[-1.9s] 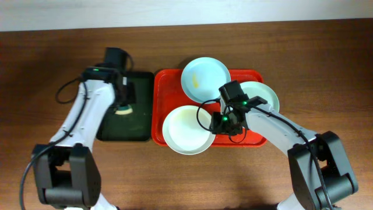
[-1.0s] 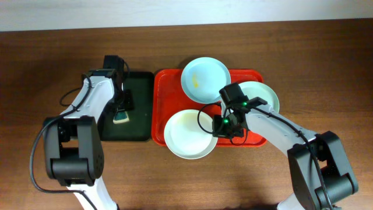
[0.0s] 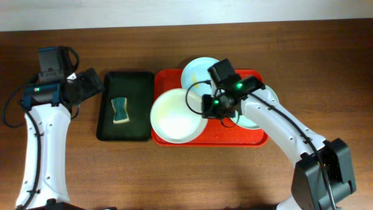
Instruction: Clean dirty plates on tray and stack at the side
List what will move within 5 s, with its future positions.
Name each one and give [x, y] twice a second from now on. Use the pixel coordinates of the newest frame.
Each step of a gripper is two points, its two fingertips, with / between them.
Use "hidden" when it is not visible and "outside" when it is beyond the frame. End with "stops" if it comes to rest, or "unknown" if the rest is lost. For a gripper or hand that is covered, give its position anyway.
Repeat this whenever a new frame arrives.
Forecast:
white plate: [179, 116] [153, 100] [142, 81] [128, 71] [113, 63] [128, 57] [175, 58] [223, 59] [257, 69] [283, 85] [304, 98]
robot's right gripper: [206, 114]/[206, 114] [179, 97]/[179, 97] [169, 80]/[169, 80] [157, 66]/[157, 66] [139, 54]/[139, 54] [140, 50]/[140, 50] [177, 61]/[178, 61] [226, 67]/[226, 67] [303, 90]/[303, 90] [329, 114]/[330, 114] [320, 108]/[326, 115]

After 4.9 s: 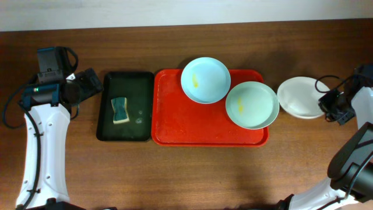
light blue plate: [206, 80] [206, 80] [206, 80] [206, 80] [206, 80] [206, 81] [203, 87] [198, 101] [192, 116] stops
robot's right gripper: [323, 111]/[326, 114] [312, 104]/[320, 112] [255, 89]/[271, 91] [222, 78]/[246, 74] [231, 69]/[240, 67] [229, 74]/[233, 73] [227, 83]/[227, 83] [217, 106]/[217, 106] [209, 117]/[231, 117] [215, 114]/[223, 114] [216, 114]/[222, 114]

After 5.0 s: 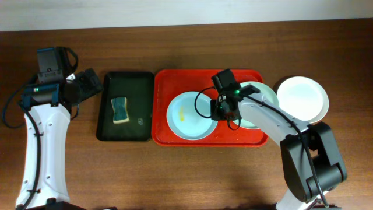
green and yellow sponge: [120, 110] [120, 110] [120, 110] [120, 110] [120, 110] [120, 110] [120, 110] [120, 110] [121, 111] [118, 101] [120, 98]
robot's left gripper: [66, 98]/[94, 82] [66, 98]/[94, 82] [66, 98]/[94, 82] [66, 97]/[94, 82] [85, 107]/[109, 92] [116, 108]/[134, 105] [115, 106]/[130, 104] [114, 111]/[124, 108] [121, 113]/[121, 113] [118, 99]/[118, 99] [119, 96]/[119, 96]
robot's right gripper: [216, 114]/[222, 114] [216, 112]/[220, 112] [219, 115]/[219, 115] [222, 121]/[222, 121] [222, 121]/[222, 121] [222, 121]/[222, 121] [222, 121]/[222, 121] [222, 121]/[222, 121] [222, 121]/[222, 121] [220, 121]/[226, 121] [222, 120]/[223, 120]

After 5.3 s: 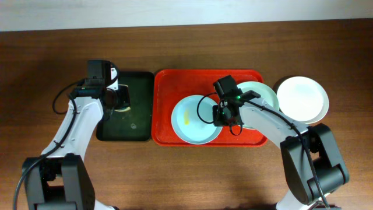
green and yellow sponge: [122, 98] [122, 98] [122, 98] [122, 98] [124, 98] [127, 97] [128, 97] [128, 98] [128, 93] [149, 99] [178, 113]
robot's left gripper: [121, 99]/[121, 99] [121, 99]/[121, 99] [121, 99]/[121, 99] [121, 99]/[121, 99] [122, 99]/[122, 99] [127, 99]/[127, 99] [127, 99]/[127, 99] [127, 99]/[127, 99] [123, 94]/[123, 94] [160, 97]/[160, 97] [180, 109]/[180, 109]

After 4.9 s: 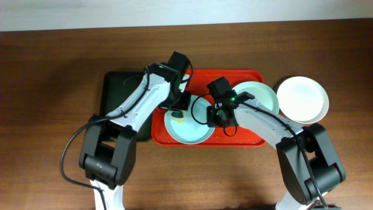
green and yellow sponge: [178, 113] [178, 115] [179, 117] [179, 117] [180, 117] [180, 117] [176, 116] [171, 114] [178, 117] [185, 117] [160, 109]
robot's left gripper: [180, 109]/[180, 109] [178, 112]/[178, 112] [181, 117]/[181, 117] [189, 119]/[189, 119] [181, 111]/[181, 111] [182, 118]/[182, 118] [197, 124]/[197, 124] [173, 110]/[173, 110] [181, 114]/[181, 114] [194, 117]/[194, 117] [160, 94]/[160, 94]

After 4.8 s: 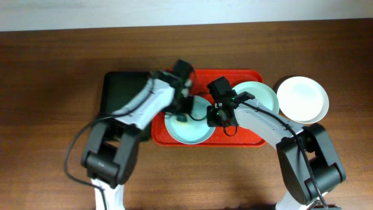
light blue plate: [190, 120] [190, 120] [190, 120] [190, 120] [190, 120] [189, 120] [187, 116] [179, 111] [167, 92] [181, 89] [180, 82]
green and yellow sponge: [181, 115] [128, 99] [126, 118] stops
robot's left gripper: [186, 115]/[186, 115] [130, 95]/[130, 95] [123, 116]/[131, 115] [106, 91]/[134, 86] [85, 79]/[115, 71] stops
robot's right gripper: [216, 120]/[216, 120] [212, 121]/[220, 121] [211, 121]/[220, 121] [211, 121]/[220, 121] [215, 121]/[216, 121] [213, 122]/[215, 122] [215, 122]/[215, 122] [205, 112]/[205, 112] [194, 93]/[194, 93] [207, 90]/[207, 90] [214, 88]/[214, 88]

